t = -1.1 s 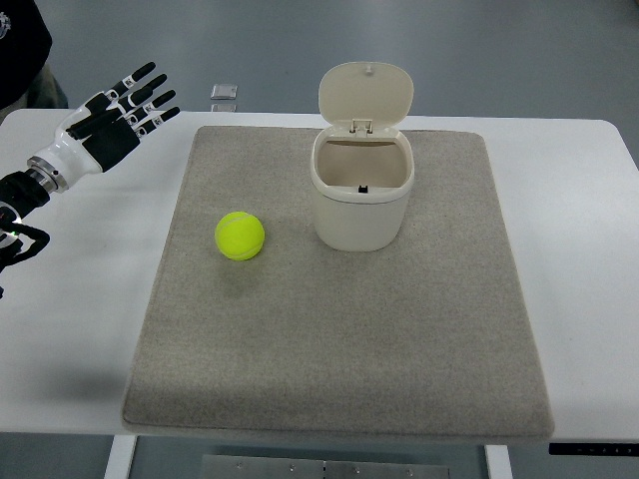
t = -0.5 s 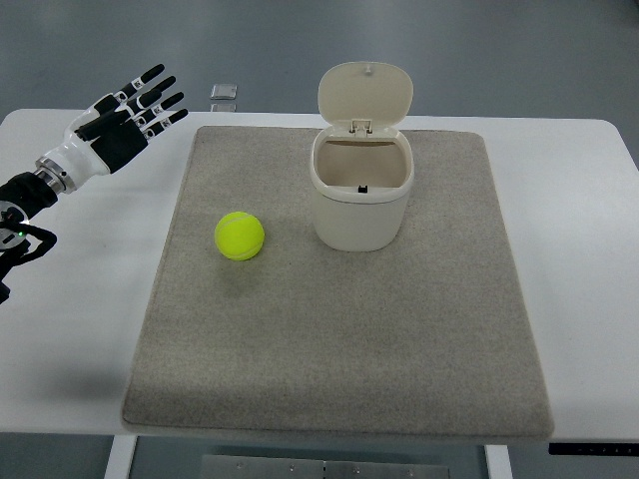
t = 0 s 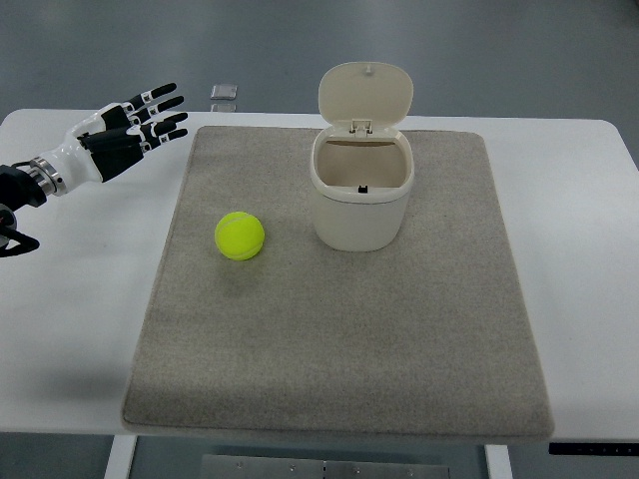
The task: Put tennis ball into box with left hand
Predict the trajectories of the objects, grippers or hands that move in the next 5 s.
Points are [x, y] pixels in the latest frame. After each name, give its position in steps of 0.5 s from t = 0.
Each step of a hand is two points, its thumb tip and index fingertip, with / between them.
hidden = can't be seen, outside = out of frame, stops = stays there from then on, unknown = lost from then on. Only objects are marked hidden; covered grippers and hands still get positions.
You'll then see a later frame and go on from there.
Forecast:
yellow tennis ball: [240, 236] [240, 236] [240, 236] [240, 236] [239, 231] [264, 184] [307, 132] [351, 152] [372, 183] [373, 188] [376, 187]
left robot hand: [176, 126]/[176, 86] [193, 187]/[214, 108] [200, 254]/[253, 183] [210, 267]/[267, 215] [222, 258]/[269, 222] [251, 209]/[296, 177] [291, 158]/[344, 125] [327, 167]/[388, 137] [321, 172]/[400, 118] [291, 165]/[341, 81] [248, 127]/[244, 43]

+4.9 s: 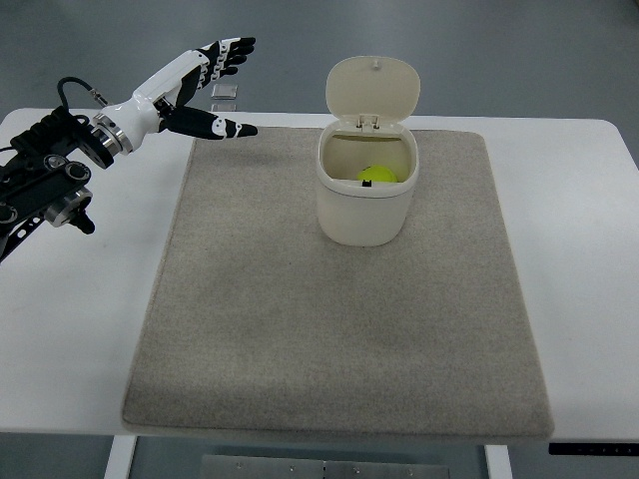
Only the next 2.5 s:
left robot hand: [257, 131]/[255, 40] [220, 114]/[209, 52] [196, 91]/[196, 60] [133, 95]/[178, 63] [130, 100]/[174, 68] [129, 99]/[173, 67]

